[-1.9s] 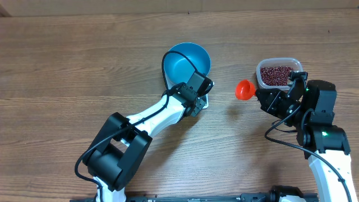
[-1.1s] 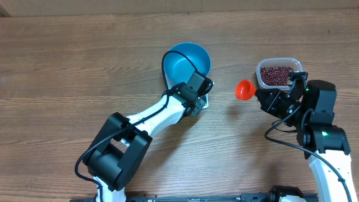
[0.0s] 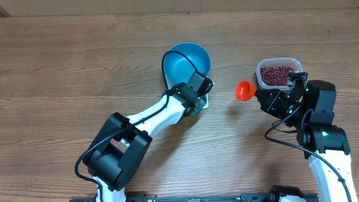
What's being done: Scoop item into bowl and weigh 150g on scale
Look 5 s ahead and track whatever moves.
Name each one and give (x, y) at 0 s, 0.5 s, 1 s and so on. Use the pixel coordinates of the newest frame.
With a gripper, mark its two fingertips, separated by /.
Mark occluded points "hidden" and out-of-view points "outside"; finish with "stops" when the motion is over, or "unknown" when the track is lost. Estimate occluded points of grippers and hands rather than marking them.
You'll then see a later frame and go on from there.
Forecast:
robot's left gripper: (191, 97)/(191, 97) (191, 97)/(191, 98) (191, 97)/(191, 98) (191, 98)/(191, 98) (191, 98)/(191, 98) (191, 98)/(191, 98) (190, 101)/(190, 101) (177, 91)/(199, 109) (156, 86)/(183, 100) stops

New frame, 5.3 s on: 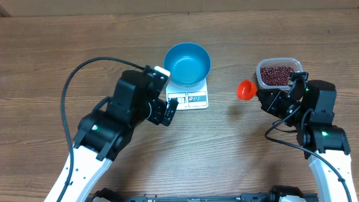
orange measuring scoop: (249, 90) (250, 88) (250, 88) (250, 88) (253, 90) (263, 88) (278, 80) (289, 73) (294, 70) (296, 69) (290, 74)
robot's right gripper: (258, 92)/(258, 92) (259, 90)/(259, 90) (259, 90)/(259, 90) (259, 90)/(259, 90) (260, 92)/(260, 92) (271, 89)/(271, 89) (283, 83)/(283, 83) (302, 73)/(302, 73) (308, 65)/(308, 65) (299, 67)/(299, 67) (294, 69)/(294, 69)

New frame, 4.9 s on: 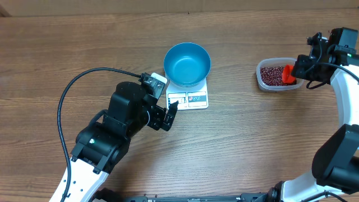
orange measuring scoop: (290, 74) (291, 74) (290, 74) (287, 74) (285, 74) (283, 74) (279, 75) (277, 75) (274, 75) stops
robot's right gripper: (294, 70)/(294, 70) (295, 69)/(295, 69) (293, 70)/(293, 70) (291, 71)/(291, 71) (287, 72)/(287, 72) (283, 73)/(283, 73) (280, 75)/(280, 75) (277, 76)/(277, 76) (272, 77)/(272, 77) (277, 76)/(277, 76) (282, 79)/(282, 79)

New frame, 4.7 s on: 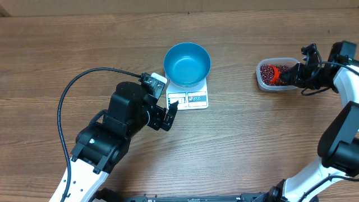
orange measuring scoop: (274, 74) (274, 75) (277, 75) (281, 72) (288, 66) (262, 66) (236, 65) (215, 63) (203, 60) (192, 53) (192, 53)
robot's right gripper: (280, 76)/(280, 76) (282, 78)/(282, 78) (285, 78)/(285, 78) (291, 77)/(291, 77) (299, 73)/(299, 73) (299, 70)/(299, 70) (259, 67)/(259, 67) (230, 64)/(230, 64) (216, 61)/(216, 61) (205, 55)/(205, 55) (205, 54)/(205, 54)

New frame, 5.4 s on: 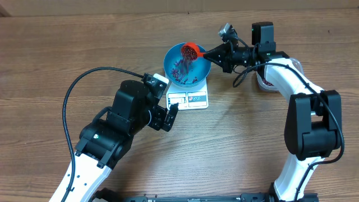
orange measuring scoop: (192, 52) (191, 48) (190, 45) (190, 50) (194, 44) (211, 36) (252, 46) (288, 57) hidden hidden hidden
robot's right gripper: (205, 54)/(205, 54) (204, 51)/(204, 51) (204, 48)/(204, 48) (204, 51)/(204, 51) (208, 48)/(208, 48) (222, 39)/(222, 39) (267, 51)/(267, 51) (293, 68)/(293, 68) (289, 71)/(289, 71) (284, 76)/(284, 76) (289, 78)/(289, 78)

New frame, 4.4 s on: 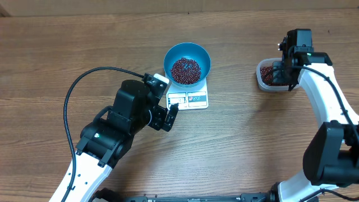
robot's right gripper: (284, 76)/(284, 76) (289, 78)/(289, 78) (284, 80)/(284, 80) (279, 81)/(279, 81) (273, 80)/(273, 80) (271, 80)/(271, 80) (277, 80)/(277, 80) (276, 81)/(276, 81) (277, 82)/(277, 82) (276, 80)/(276, 80) (285, 82)/(285, 82)

